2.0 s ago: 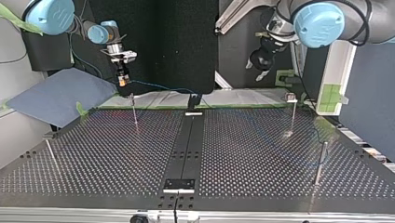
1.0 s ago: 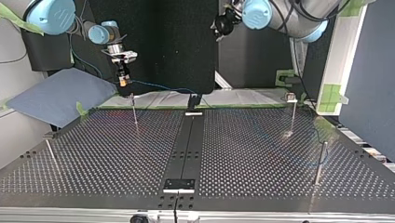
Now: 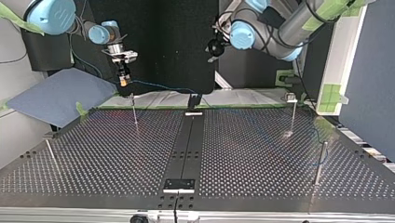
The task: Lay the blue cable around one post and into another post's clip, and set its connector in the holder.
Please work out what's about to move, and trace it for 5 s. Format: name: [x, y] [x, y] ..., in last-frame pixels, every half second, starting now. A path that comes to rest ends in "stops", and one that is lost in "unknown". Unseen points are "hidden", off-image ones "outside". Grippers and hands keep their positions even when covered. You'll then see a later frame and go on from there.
robot's left gripper: [209, 56] [207, 62] [201, 70] [192, 75] [185, 79] [190, 80] [186, 90] [190, 89] [188, 84] [184, 86] [185, 89]

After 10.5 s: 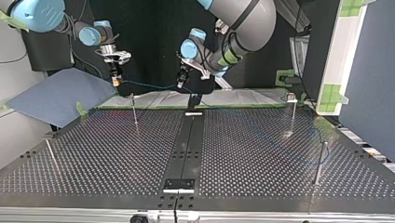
blue cable: [250, 122] [247, 123] [245, 123] [243, 123] [242, 123] [241, 123] [239, 123] [238, 124] stops
robot's left gripper: [179, 86] [166, 82] [162, 83] [159, 83] [156, 84] [154, 84] [150, 85] [149, 86] [145, 84] [142, 89] [143, 89]
robot's right gripper: [118, 82] [110, 82] [104, 82] [100, 84] [99, 87] [97, 88] [95, 91] [93, 92] [91, 94] stops

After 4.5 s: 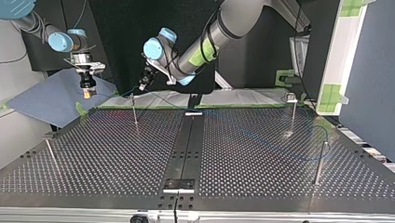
robot's left gripper: [142, 89] [143, 89] [148, 90] [151, 89] [149, 89] [149, 93] [154, 94] [157, 92] [157, 95] [158, 99] [158, 99]

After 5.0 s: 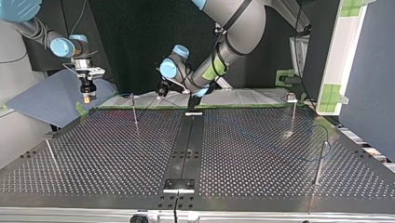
robot's left gripper: [158, 99] [160, 100] [161, 102] [159, 102] [152, 96] [153, 86] [146, 86] [144, 87] [147, 87] [149, 88] [150, 88]

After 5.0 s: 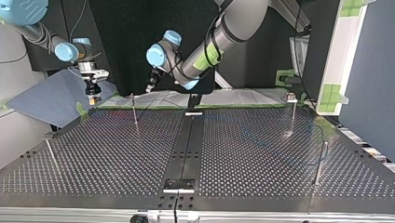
robot's left gripper: [150, 88] [152, 91] [154, 96] [161, 93] [168, 92] [175, 87] [184, 86] [195, 75] [203, 62] [212, 49] [213, 47]
robot's right gripper: [95, 101] [96, 101] [97, 101] [97, 101] [98, 101] [98, 101] [98, 101] [99, 101] [99, 101] [95, 102] [89, 108]

